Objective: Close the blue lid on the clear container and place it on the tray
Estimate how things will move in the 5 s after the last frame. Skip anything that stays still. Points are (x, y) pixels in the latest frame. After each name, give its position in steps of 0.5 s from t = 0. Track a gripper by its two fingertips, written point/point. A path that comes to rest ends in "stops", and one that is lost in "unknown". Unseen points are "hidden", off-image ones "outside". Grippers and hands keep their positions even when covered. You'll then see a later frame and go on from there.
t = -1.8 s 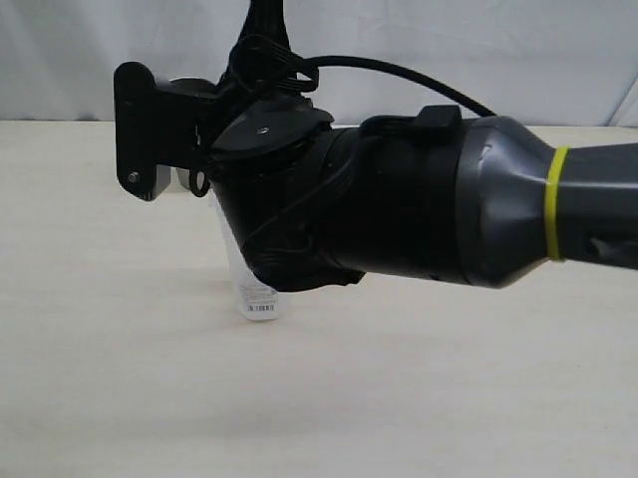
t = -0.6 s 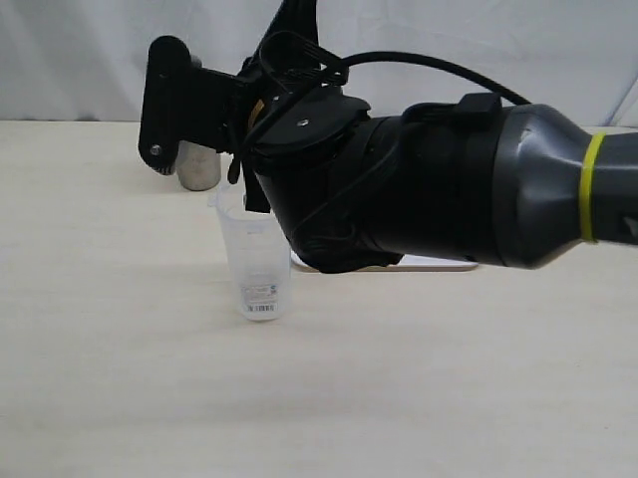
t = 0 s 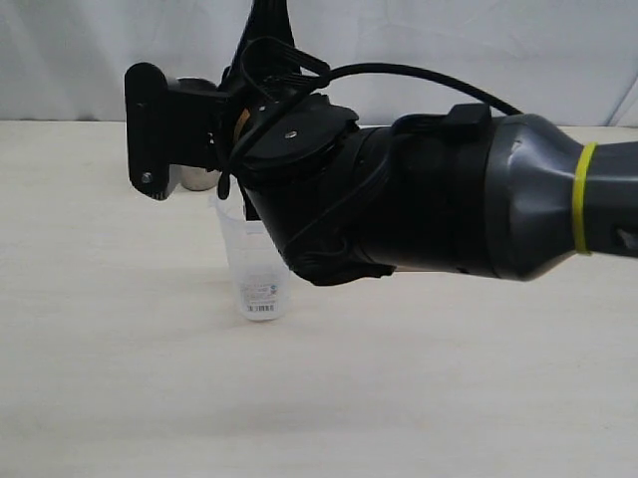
blue lid: hidden hidden hidden (257, 142) (250, 143) (250, 153) (252, 162) (251, 168) (239, 182) (238, 186) (250, 187)
robot's right gripper: (245, 83)/(245, 76) (234, 98)/(234, 91) (239, 101)/(239, 93) (258, 121)/(258, 114) (237, 103)/(238, 96) (242, 126)/(242, 119) (239, 129)/(240, 122) (242, 146)/(242, 139) (231, 181)/(231, 174) (221, 204)/(221, 198) (239, 192)/(238, 186)

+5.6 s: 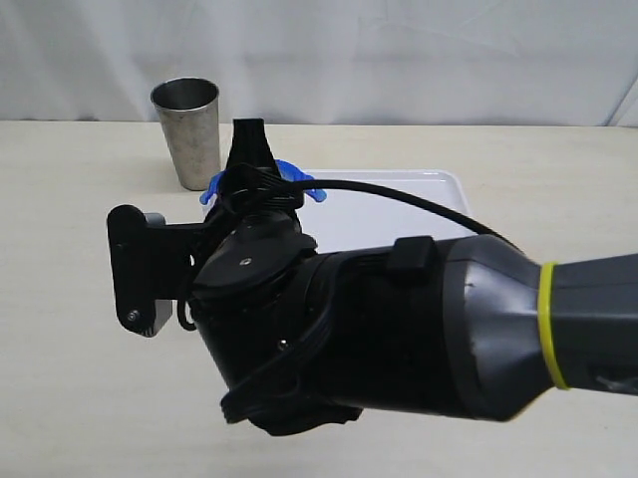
blue lid: (263, 187) (263, 188) (263, 189) (256, 192) (249, 195) (245, 196) stops
robot's right gripper: (247, 208)/(247, 201) (241, 217)/(241, 210) (249, 217)/(249, 210) (251, 206)/(251, 199) (236, 207)/(237, 200) (232, 219)/(232, 212) (248, 222)/(248, 215) (234, 226)/(234, 219) (232, 227)/(232, 220) (234, 226)/(233, 219) (241, 243)/(239, 218)

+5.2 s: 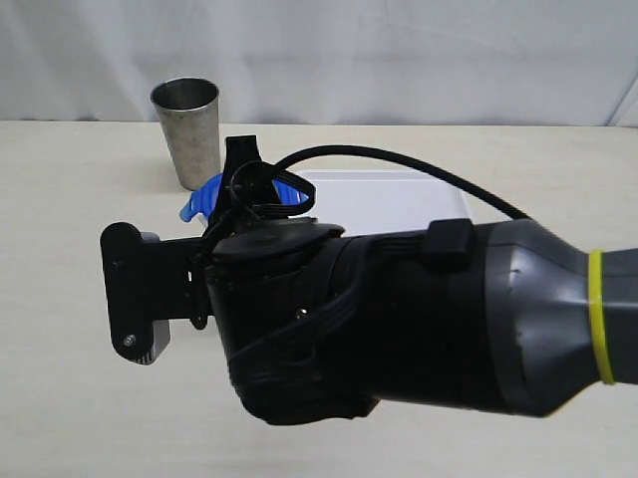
robot's left gripper: outside outside outside outside outside outside outside outside outside (162, 163)/(162, 163) (191, 185)/(191, 185)
robot's right gripper: (242, 246)/(240, 221) (250, 267)/(247, 204) (249, 229)/(272, 168) (344, 110)/(348, 106) (381, 102)/(385, 100) (422, 119)/(424, 117) (444, 113)/(447, 110) (438, 116)/(441, 114) (432, 136)/(434, 134) (374, 214)/(375, 211) (368, 218)/(369, 216)

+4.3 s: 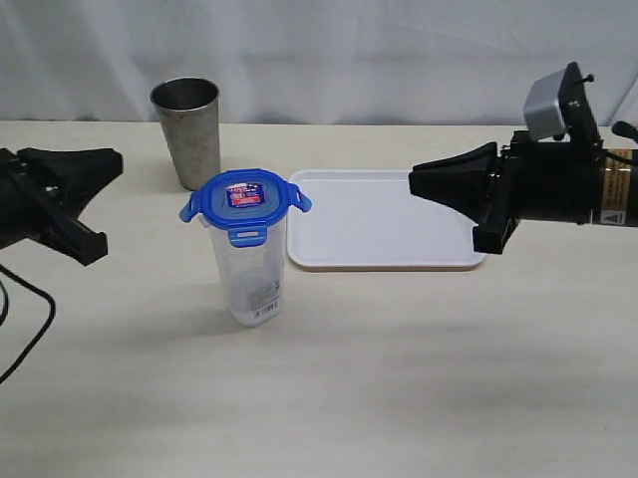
robot's left gripper: (121, 158)/(121, 158) (182, 171)/(182, 171) (196, 192)/(196, 192) (198, 202)/(198, 202) (198, 201)/(198, 201) (197, 199)/(197, 199) (197, 199)/(197, 199) (197, 199)/(197, 199) (196, 196)/(196, 196) (196, 196)/(196, 196) (200, 201)/(200, 201)
robot's right gripper: (410, 179)/(412, 177) (369, 219)/(370, 216) (368, 217)/(369, 214) (368, 216)/(369, 214) (350, 195)/(352, 193) (330, 195)/(332, 193) (317, 197)/(319, 195) (314, 201)/(316, 198) (309, 211)/(310, 209) (295, 219)/(297, 216) (301, 205)/(303, 203)

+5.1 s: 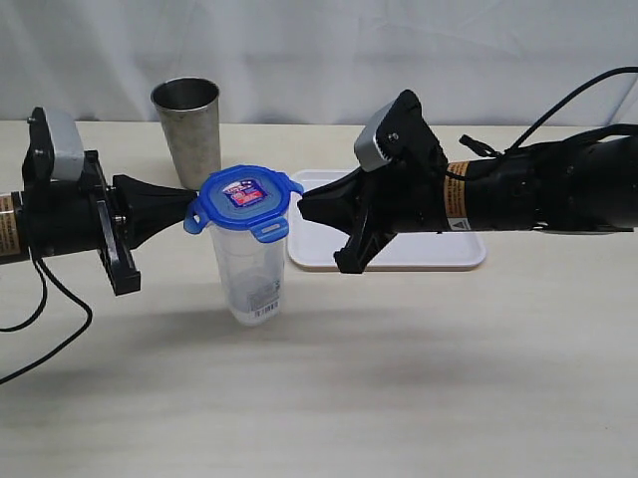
robot's left gripper: (200, 203)/(200, 203) (202, 211)/(202, 211) (154, 178)/(154, 178) (174, 217)/(174, 217) (196, 222)/(196, 222) (195, 220)/(195, 220) (194, 217)/(194, 217) (194, 216)/(194, 216) (158, 200)/(178, 225) (178, 243)/(200, 283) (166, 227)/(204, 285)
robot's right gripper: (302, 204)/(303, 202) (302, 199)/(304, 196) (324, 164)/(326, 162) (301, 184)/(303, 182) (269, 163)/(272, 161) (259, 185)/(262, 183) stops

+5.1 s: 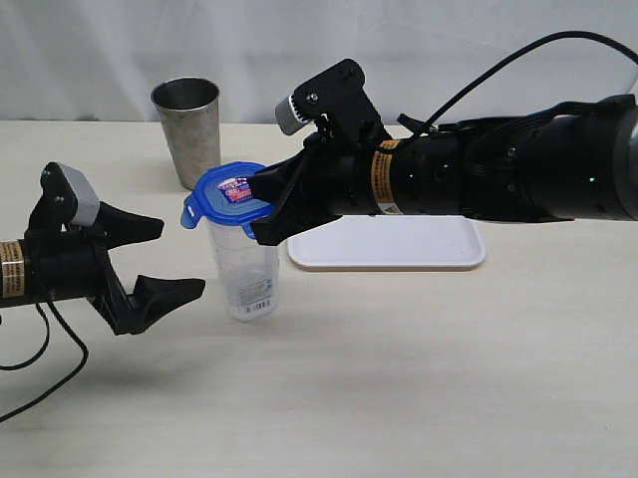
blue lid: (236, 193) (236, 193) (236, 193) (236, 193) (243, 188) (247, 182) stops
tall clear plastic container: (244, 253) (244, 253) (244, 253) (244, 253) (248, 247) (249, 241) stops
robot's left gripper: (164, 228)/(204, 285) (174, 230)/(209, 292) (183, 225)/(218, 291) (238, 219)/(268, 286) (250, 228)/(285, 287) (246, 217)/(282, 276) stops
robot's right gripper: (254, 185)/(257, 182) (254, 185)/(257, 182) (254, 185)/(257, 182) (254, 185)/(257, 182) (254, 185)/(257, 182) (255, 185)/(258, 182) (255, 184)/(258, 182) (255, 184)/(258, 182) (248, 168)/(251, 166) (302, 84)/(306, 82) (406, 127)/(408, 127)

